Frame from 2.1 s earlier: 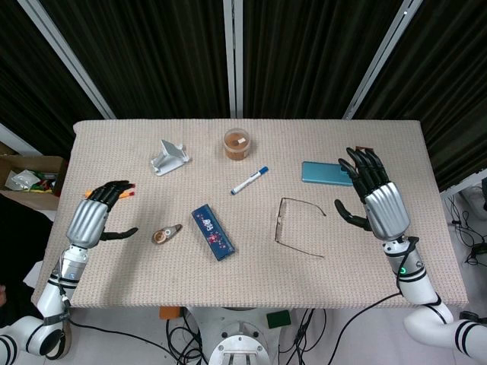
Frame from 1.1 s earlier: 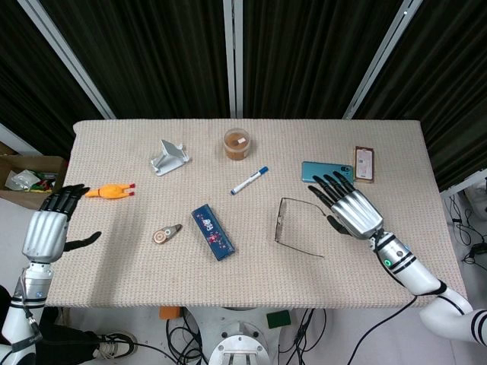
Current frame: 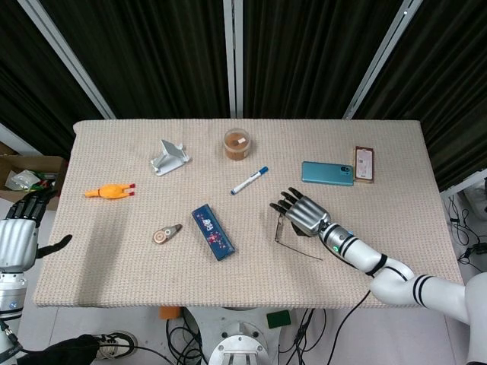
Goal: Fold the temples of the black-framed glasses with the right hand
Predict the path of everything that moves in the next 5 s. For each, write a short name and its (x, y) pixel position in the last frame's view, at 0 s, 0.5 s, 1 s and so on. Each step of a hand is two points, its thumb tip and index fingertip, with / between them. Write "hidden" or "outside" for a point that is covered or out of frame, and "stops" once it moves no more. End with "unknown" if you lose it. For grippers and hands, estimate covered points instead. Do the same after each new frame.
black-framed glasses: (297, 228) (302, 238) (308, 238) (309, 238) (309, 238) (309, 237) (306, 228) (303, 217) (302, 212) stops
right robot hand: (288, 215)/(270, 205) (300, 217)/(287, 205) (315, 216)/(303, 204) (322, 215)/(308, 197) (317, 217)/(311, 197) (305, 216)/(301, 198) (299, 211)/(294, 194) (299, 208)/(288, 193) (301, 198)/(282, 176) (333, 205)/(314, 178) (379, 223)/(367, 195)

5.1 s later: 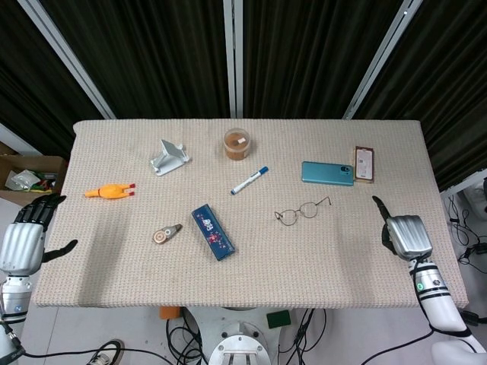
left robot hand: (77, 241)/(65, 197) (74, 240)/(62, 195) (72, 240)/(58, 195) (71, 239)/(57, 195) (70, 239)/(56, 195) (70, 240)/(56, 196) (66, 241)/(52, 197) (63, 240)/(48, 196) (66, 240)/(51, 196) stops
right robot hand: (385, 226)/(374, 197) (352, 215)/(339, 189) (328, 218)/(312, 195) (313, 224)/(297, 206) (309, 224)/(292, 204) (306, 236)/(284, 209) (284, 246)/(261, 224) (279, 236)/(259, 214) (293, 226)/(276, 205) (305, 221)/(290, 202) (324, 217)/(311, 193)

